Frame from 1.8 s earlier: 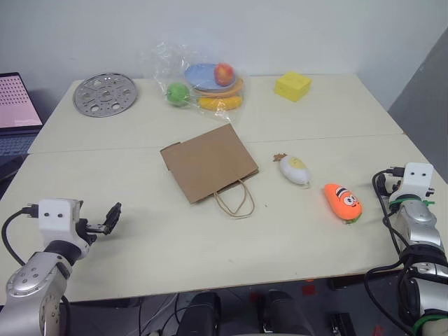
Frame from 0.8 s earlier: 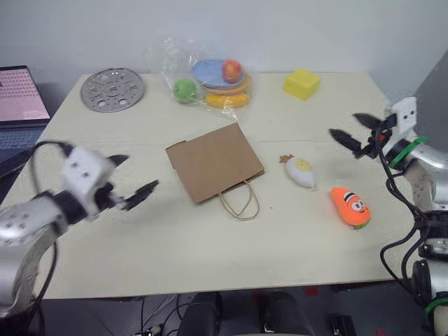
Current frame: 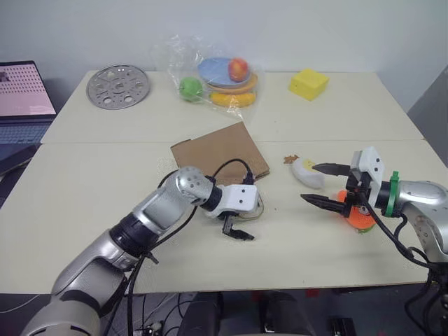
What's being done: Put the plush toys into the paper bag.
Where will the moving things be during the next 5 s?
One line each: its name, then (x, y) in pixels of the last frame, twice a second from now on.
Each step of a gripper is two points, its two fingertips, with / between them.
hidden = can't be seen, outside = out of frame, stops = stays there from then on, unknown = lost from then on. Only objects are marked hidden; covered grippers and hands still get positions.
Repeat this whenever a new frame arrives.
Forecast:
brown paper bag: (222, 162) (222, 162) (222, 162) (217, 152) (215, 155) (211, 154) (206, 151) (202, 149) (202, 141) (206, 141) (209, 143)
orange carrot plush toy: (357, 211) (355, 209) (355, 208) (350, 206) (350, 206) (350, 206) (349, 205) (348, 205) (348, 205) (349, 205) (353, 201)
left gripper: (252, 202)/(255, 238) (253, 209)/(255, 244) (259, 206)/(261, 217) (237, 160)/(238, 164) (230, 149)/(232, 153) (215, 119)/(217, 123) (196, 81)/(199, 85) (189, 71)/(191, 75) (200, 94)/(202, 98) (206, 100)/(208, 104) (208, 105)/(210, 109)
right gripper: (300, 195)/(312, 167) (303, 193)/(318, 167) (301, 194)/(315, 167) (272, 196)/(284, 175) (231, 174)/(238, 166) (225, 171)/(230, 166) (229, 174)/(233, 170) (228, 176)/(231, 173) (225, 158)/(239, 137) (326, 194)/(356, 181) (340, 199)/(359, 190)

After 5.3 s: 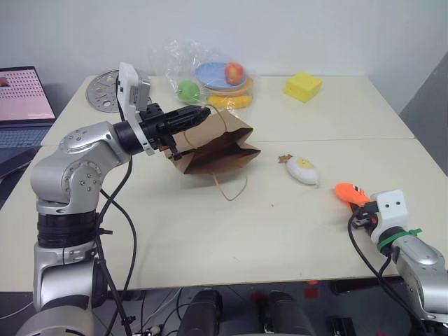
brown paper bag: (211, 144) (209, 143) (210, 136) (207, 141) (203, 153) (201, 155) (203, 153) stops
orange carrot plush toy: (356, 199) (344, 171) (251, 152) (220, 147) (211, 156) (208, 161) (209, 156) stops
white and yellow plush toy: (302, 170) (300, 169) (305, 170) (302, 169) (301, 169) (301, 169) (302, 169) (302, 168) (281, 167) (236, 167) (218, 166)
left gripper: (209, 108)/(211, 112) (215, 106)/(217, 110) (222, 101)/(223, 104) (227, 103)/(228, 106) (232, 105)/(234, 109) (226, 107)/(228, 111) (224, 111)/(225, 114) stops
right gripper: (349, 202)/(361, 195) (335, 178)/(342, 171) (246, 159)/(253, 150) (216, 154)/(224, 144) (198, 161)/(213, 149) (209, 162)/(228, 144) (253, 156)/(278, 136) (285, 167)/(301, 155) (279, 172)/(289, 163) (235, 173)/(242, 164) (212, 172)/(222, 157)

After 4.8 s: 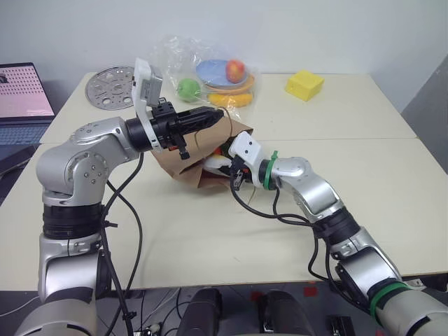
brown paper bag: (204, 152) (204, 154) (204, 157) (206, 156) (206, 151) (203, 155) (217, 160) (222, 169) (214, 174) (215, 173) (219, 171)
orange carrot plush toy: (209, 155) (209, 156) (209, 158) (209, 158) (209, 158) (205, 164) (217, 172) (220, 182) (214, 186) (216, 185) (220, 183)
white and yellow plush toy: (219, 165) (217, 168) (217, 169) (219, 168) (219, 156) (213, 151) (222, 149) (228, 153) (222, 160) (224, 161) (227, 160)
left gripper: (223, 111)/(224, 114) (223, 112)/(225, 116) (224, 114)/(225, 117) (224, 114)/(225, 118) (220, 101)/(222, 104) (232, 91)/(234, 94) (247, 76)/(248, 80) (248, 85)/(249, 89) (215, 98)/(223, 115) (168, 134)/(183, 161) (161, 147)/(179, 174)
right gripper: (218, 169)/(224, 160) (204, 176)/(220, 153) (223, 205)/(237, 178) (236, 209)/(243, 196) (231, 179)/(234, 175) (211, 162)/(213, 158) (201, 153)/(203, 149) (207, 155)/(209, 150) (221, 166)/(223, 141) (251, 167)/(251, 127) (267, 165)/(264, 127)

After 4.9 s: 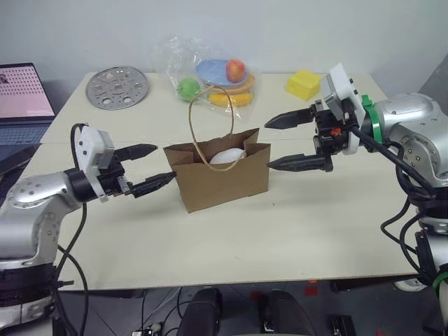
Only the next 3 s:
brown paper bag: (219, 171) (219, 171) (222, 172) (227, 165) (244, 177) (255, 188) (255, 189)
orange carrot plush toy: (220, 183) (220, 183) (222, 184) (227, 178) (243, 187) (252, 198) (253, 198)
white and yellow plush toy: (227, 160) (227, 160) (230, 160) (236, 152) (255, 167) (265, 180) (265, 180)
left gripper: (158, 147)/(176, 174) (172, 148)/(190, 174) (183, 164)/(197, 181) (192, 167)/(199, 174) (209, 174)/(212, 177) (208, 171)/(209, 188) (181, 162)/(184, 191)
right gripper: (267, 165)/(264, 126) (267, 167)/(266, 129) (264, 166)/(265, 129) (277, 156)/(281, 122) (310, 150)/(314, 117) (319, 153)/(322, 122) (325, 157)/(328, 129)

